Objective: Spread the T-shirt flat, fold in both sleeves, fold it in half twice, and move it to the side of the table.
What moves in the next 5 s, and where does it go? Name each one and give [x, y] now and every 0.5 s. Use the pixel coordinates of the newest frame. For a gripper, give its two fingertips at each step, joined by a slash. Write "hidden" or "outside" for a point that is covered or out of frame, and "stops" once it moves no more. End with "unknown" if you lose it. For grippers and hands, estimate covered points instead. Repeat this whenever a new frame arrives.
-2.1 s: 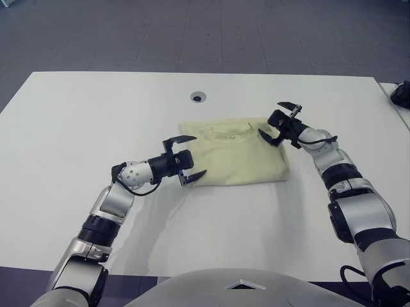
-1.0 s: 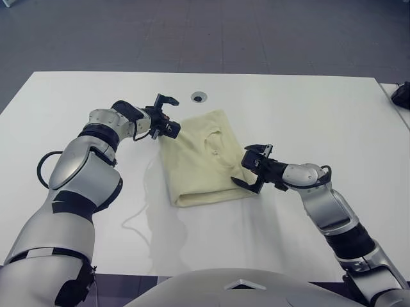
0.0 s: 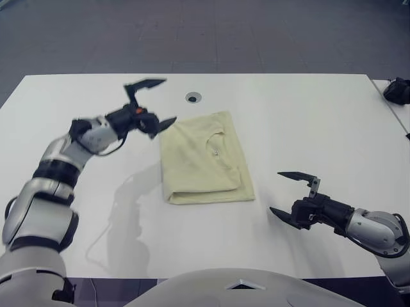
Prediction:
pale yellow T-shirt: [205, 160] [207, 161] [206, 162] [205, 161] [203, 161] [203, 162] [208, 169] [215, 179] [218, 175] [216, 165] [221, 211]
left gripper: [167, 79]/[177, 117] [164, 161]/[169, 193] [170, 175]/[170, 203] [177, 182]/[175, 201] [178, 185]/[176, 201] [173, 193]/[172, 199] [171, 201]/[171, 205] [173, 200]/[174, 204] [176, 167]/[177, 172] [174, 153]/[175, 159] [152, 221]/[152, 229]
right gripper: [277, 173]/[269, 207] [249, 162]/[247, 197] [235, 161]/[241, 193] [227, 173]/[236, 193] [223, 180]/[233, 191] [223, 186]/[230, 191] [233, 198]/[236, 203] [244, 196]/[244, 203] [242, 153]/[240, 160] [239, 138]/[238, 147] [274, 212]/[263, 234]

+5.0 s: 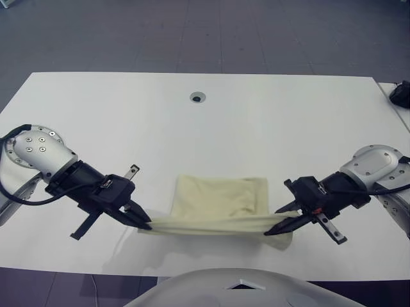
pale yellow T-shirt: [221, 211] [234, 221] [226, 211] [218, 202] [217, 194] [217, 187] [218, 183] [261, 141] [337, 139] stops
left gripper: [152, 221]/[152, 229] [175, 195]/[176, 203] [183, 165]/[184, 173] [184, 144]/[185, 154] [182, 145]/[183, 157] [180, 146]/[182, 159] [151, 93]/[163, 114] [132, 78]/[162, 109] [154, 86]/[183, 113] [138, 93]/[174, 98] [135, 88]/[174, 96]
right gripper: [274, 212]/[263, 234] [286, 198]/[274, 215] [272, 171]/[263, 184] [260, 147]/[258, 156] [255, 137]/[255, 143] [251, 126]/[252, 130] [219, 145]/[220, 148] [268, 132]/[270, 136] [344, 132]/[338, 137] [303, 108]/[264, 119] [304, 113]/[265, 121]

